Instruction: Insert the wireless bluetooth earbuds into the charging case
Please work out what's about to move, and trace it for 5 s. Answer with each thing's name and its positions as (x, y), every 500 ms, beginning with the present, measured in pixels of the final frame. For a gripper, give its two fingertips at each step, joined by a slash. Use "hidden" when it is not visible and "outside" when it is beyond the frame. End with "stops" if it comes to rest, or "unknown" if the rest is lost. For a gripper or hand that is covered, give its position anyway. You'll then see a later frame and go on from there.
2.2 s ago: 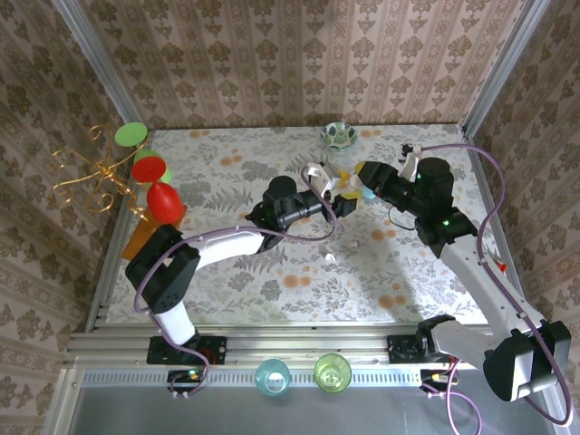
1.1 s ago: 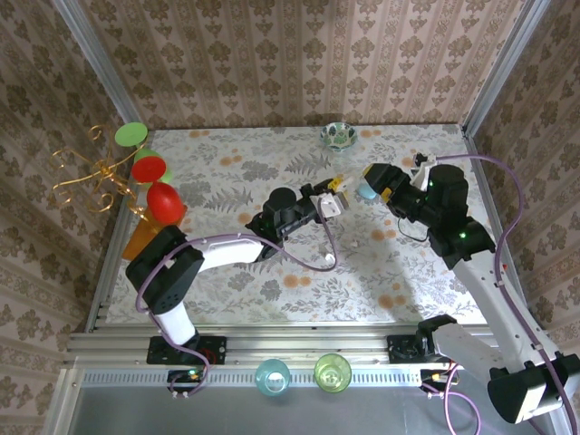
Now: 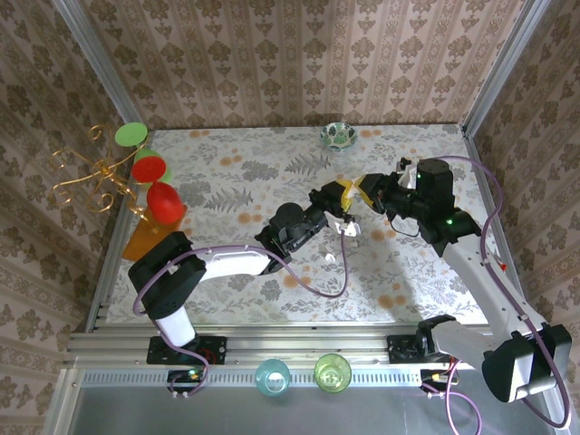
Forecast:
white charging case: (354, 185) (355, 181) (354, 175) (352, 169) (345, 177) (346, 179) (343, 184) (340, 184) (337, 185) (339, 178) (342, 174)
robot's left gripper: (350, 185)/(351, 189) (340, 170)/(353, 194) (329, 167)/(348, 199) (342, 178)/(349, 203) (350, 181)/(352, 197) (351, 187)/(352, 194) (346, 191)/(346, 197) (344, 195)/(344, 201) (343, 185)/(343, 204) (339, 168)/(340, 189) (344, 174)/(345, 187)
robot's right gripper: (357, 183)/(359, 189) (359, 181)/(361, 183) (368, 164)/(370, 164) (359, 171)/(359, 168) (352, 180)/(353, 176) (350, 187)/(352, 178) (347, 191)/(351, 181) (345, 193)/(347, 185) (344, 190)/(344, 188) (347, 182)/(348, 179) (350, 180)/(350, 177)

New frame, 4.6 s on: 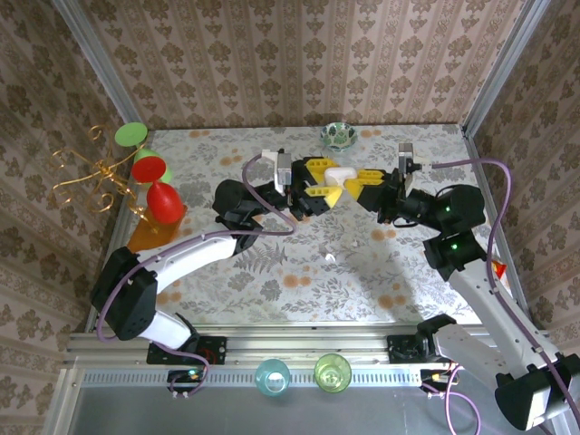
white charging case: (340, 176) (343, 173) (344, 178) (343, 181) (332, 186) (319, 191) (306, 196) (302, 205) (300, 214) (301, 219) (297, 219)
robot's left gripper: (339, 169)/(340, 188) (345, 175)/(345, 185) (346, 180)/(346, 187) (344, 183)/(345, 190) (342, 190)/(343, 198) (329, 189)/(331, 195) (306, 198)/(308, 204) (299, 214)/(301, 220) (299, 219)/(302, 225) (302, 223)/(304, 228) (296, 221)/(299, 227)
robot's right gripper: (348, 181)/(349, 178) (350, 179)/(351, 177) (351, 186)/(353, 177) (347, 190)/(357, 171) (344, 172)/(357, 159) (346, 170)/(366, 156) (354, 186)/(376, 190) (337, 232)/(355, 233) (344, 236)/(362, 236) (337, 239)/(350, 239) (331, 242)/(344, 239)

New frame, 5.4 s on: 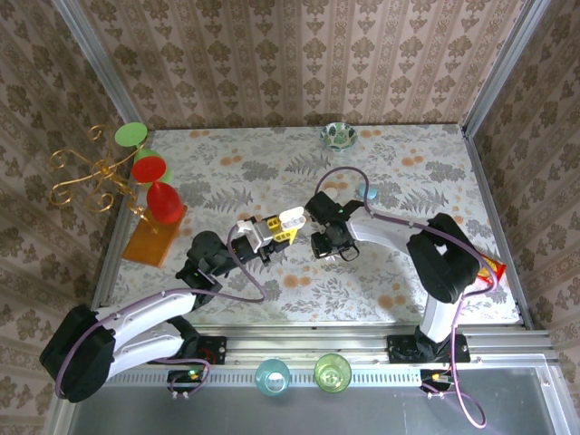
white charging case: (292, 218) (292, 221) (291, 220) (290, 220) (290, 219) (284, 216) (271, 210) (256, 205) (251, 203) stops
white earbud: (330, 257) (331, 260) hidden (336, 269) (333, 271) (331, 275) (330, 275) hidden hidden hidden hidden
robot's left gripper: (292, 222)/(295, 228) (291, 225)/(294, 231) (290, 224)/(294, 229) (289, 223)/(293, 229) (289, 223)/(292, 229) (288, 222)/(292, 228) (272, 214)/(276, 219) (257, 209)/(262, 213) (252, 208)/(257, 212) stops
robot's right gripper: (321, 251)/(333, 247) (322, 257)/(331, 253) (321, 263)/(328, 259) (326, 266)/(334, 263) (333, 262)/(339, 260) (337, 265)/(341, 263) (330, 264)/(338, 260) (322, 274)/(331, 267) (323, 278)/(330, 269) (325, 278)/(330, 269) (326, 274)/(330, 268)

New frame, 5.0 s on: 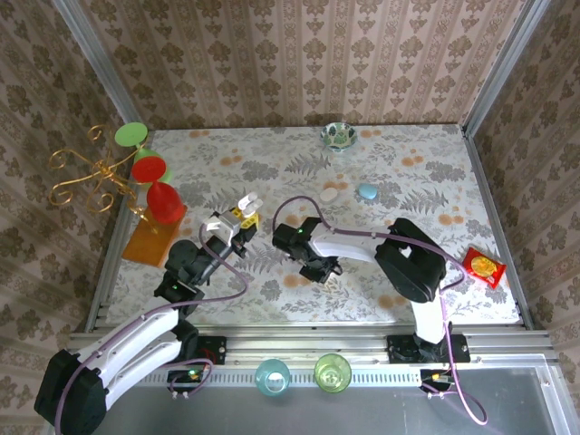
white charging case: (249, 204) (260, 209) (283, 218) (297, 217) (300, 216) (300, 214) (300, 211) (300, 208) (301, 208) (302, 207) (296, 206)
robot's left gripper: (250, 208)/(255, 212) (258, 213)/(263, 217) (282, 223)/(286, 228) (299, 222)/(303, 227) (305, 219)/(308, 224) (303, 216)/(307, 220) stops
robot's right gripper: (326, 274)/(329, 268) (326, 242)/(331, 239) (314, 223)/(319, 220) (300, 215)/(304, 213) (296, 215)/(300, 212) (295, 212)/(299, 209) (296, 210)/(304, 206) (301, 210)/(311, 204) (304, 211)/(314, 205) (305, 210)/(320, 202) (306, 208)/(323, 200)

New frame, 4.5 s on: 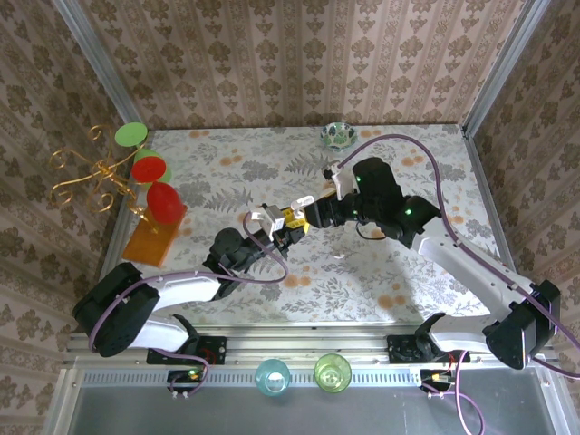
white charging case: (302, 207) (296, 206) (291, 206) (285, 206) (286, 207) (286, 207) (287, 207) (288, 208) (291, 211) (293, 219) (292, 224)
white earbud: (298, 212) (293, 212) (289, 211) (284, 211) (285, 212) (285, 212) (285, 213) (286, 214) (289, 216) (290, 224) (289, 228)
white earbud: (339, 256) (339, 256) (339, 256) (339, 256) (339, 256) (339, 256) (339, 256) hidden hidden hidden (298, 225)
robot's left gripper: (304, 212)/(308, 217) (304, 212)/(308, 217) (296, 207)/(300, 211) (287, 210)/(291, 214) (287, 211)/(291, 216) (287, 211)/(291, 216) (287, 211)/(291, 216) (288, 212)/(292, 217) (290, 215)/(294, 219) (294, 224)/(297, 229) (293, 229)/(296, 234)
robot's right gripper: (305, 210)/(320, 202) (306, 208)/(323, 200) (315, 209)/(332, 200) (353, 223)/(367, 227) (345, 248)/(353, 253) (337, 254)/(344, 257) (338, 253)/(344, 256) (338, 251)/(343, 252) (332, 224)/(338, 222) (317, 216)/(322, 211) (305, 220)/(309, 214)

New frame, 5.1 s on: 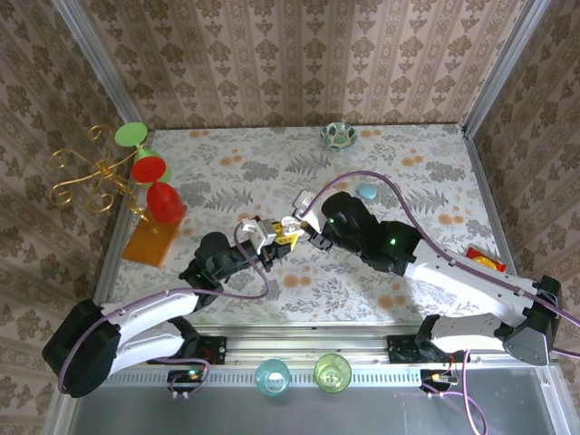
white charging case: (292, 225) (292, 226) (292, 225) (293, 225) (294, 225) (294, 223) (295, 224) (295, 224) (297, 228) (300, 233) (300, 237)
white earbud: (288, 228) (288, 229) hidden hidden hidden (291, 227) (291, 228) (291, 228) (294, 232) (297, 236) hidden
white earbud: (298, 225) hidden hidden hidden hidden (300, 224) (299, 225) (299, 225) (303, 230) (306, 234) hidden
robot's right gripper: (305, 220)/(309, 213) (305, 226)/(308, 219) (304, 228)/(307, 220) (301, 236)/(305, 224) (302, 240)/(311, 217) (309, 219)/(324, 202) (302, 225)/(315, 212) (306, 226)/(318, 215) (308, 217)/(323, 206) (298, 216)/(314, 210) (302, 227)/(317, 219)

